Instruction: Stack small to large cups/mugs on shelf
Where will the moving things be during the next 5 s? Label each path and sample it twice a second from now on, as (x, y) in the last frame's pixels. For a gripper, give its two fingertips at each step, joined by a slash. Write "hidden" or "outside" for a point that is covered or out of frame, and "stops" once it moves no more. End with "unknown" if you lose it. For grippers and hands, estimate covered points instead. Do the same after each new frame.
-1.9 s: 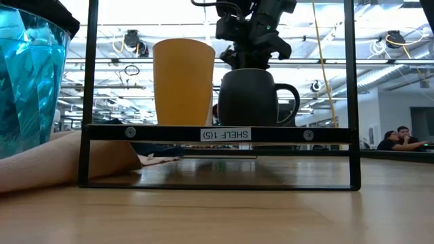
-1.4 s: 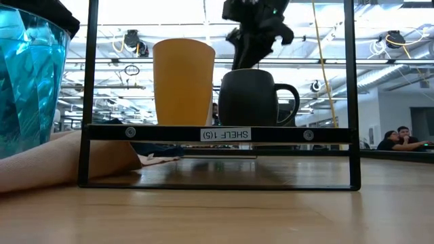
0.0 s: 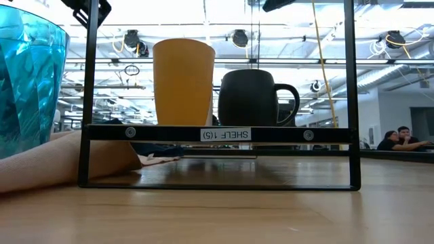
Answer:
translucent blue faceted tumbler: (22, 85) (22, 85) (22, 85) (22, 85) (20, 84) (24, 83) (26, 83) (18, 81) (8, 77) (7, 68) (37, 52)
robot's left gripper: outside (67, 19)/outside (22, 28)/(8, 8) (12, 39)/(3, 21) outside (2, 41)/outside (8, 46)/(4, 30) (0, 55)/outside outside outside (50, 17)/(50, 17)
robot's right gripper: (272, 8)/(266, 12) (267, 6)/(261, 10) (270, 9)/(264, 13) (273, 12)/(267, 15) (278, 16)/(271, 19) (277, 15)/(270, 18) (277, 15)/(270, 18) (277, 15)/(270, 18) (277, 16)/(270, 18) (278, 16)/(271, 19) (279, 19)/(272, 22)

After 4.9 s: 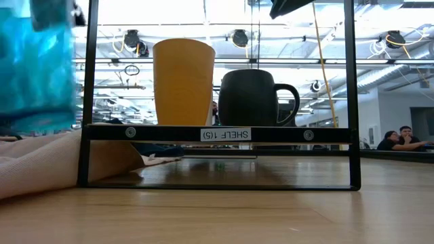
translucent blue faceted tumbler: (28, 58) (69, 27) (101, 12) (128, 7) (155, 2) (167, 1) (174, 1) stops
robot's left gripper: (35, 33)/(34, 33) outside outside outside outside outside outside outside outside outside outside
robot's right gripper: (280, 18)/(272, 21) (261, 10)/(254, 13) (213, 51)/(208, 42) (206, 1)/(207, 2) outside outside outside/(193, 3) (181, 5)/(182, 17) (176, 5)/(177, 19) (174, 2)/(176, 16) (174, 2)/(176, 15)

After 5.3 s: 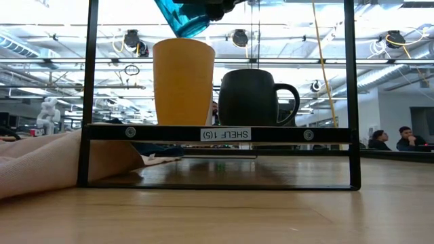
translucent blue faceted tumbler: (177, 1) (178, 1) (179, 1) (180, 0) (181, 1) (185, 1) hidden (297, 0) (306, 2) (314, 4) (301, 8)
robot's right gripper: (173, 1)/(175, 14) outside/(175, 14) outside/(175, 12) outside/(175, 8) outside/(176, 10) (176, 1)/(177, 15) outside outside outside/(293, 7) outside/(294, 18) (298, 2)/(282, 27)

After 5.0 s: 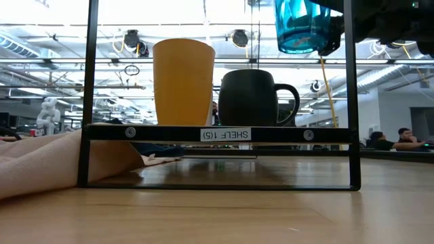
translucent blue faceted tumbler: (302, 7) (294, 18) (283, 28) (276, 38) (273, 45) (271, 49) (270, 53) (277, 56) (279, 56) stops
robot's right gripper: (298, 1)/(283, 27) (290, 22)/(276, 47) (281, 44)/(267, 65) (277, 49)/(260, 69) (269, 77)/(254, 89) (269, 84)/(254, 94) (270, 83)/(254, 95) (270, 89)/(254, 103) (272, 93)/(254, 106) (280, 102)/(260, 111) (296, 100)/(272, 106)

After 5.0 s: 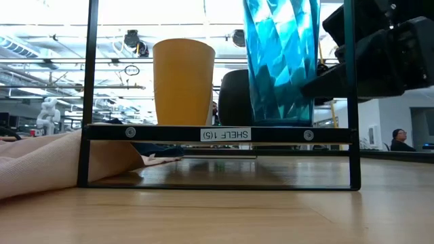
translucent blue faceted tumbler: (282, 56) (283, 56) (283, 56) (283, 56) (283, 56) (283, 56) (280, 56) (274, 56) stops
robot's right gripper: (296, 100)/(272, 106) (314, 93)/(283, 99) (323, 115)/(290, 113) (341, 95)/(311, 99) (327, 94)/(326, 95) (321, 79)/(321, 79) (316, 68)/(316, 68) (308, 73)/(307, 73) (325, 63)/(325, 63) outside (397, 3)/(397, 3)

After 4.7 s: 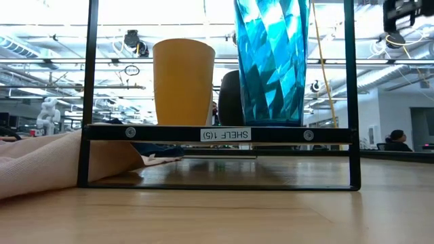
robot's left gripper: outside outside outside outside outside outside outside outside outside outside (94, 13)/(80, 2)
robot's right gripper: outside (369, 18)/(369, 18) (340, 37)/(340, 37) (346, 48)/(346, 48) (350, 46)/(350, 46) (347, 54)/(347, 54) (340, 75)/(340, 75) stops

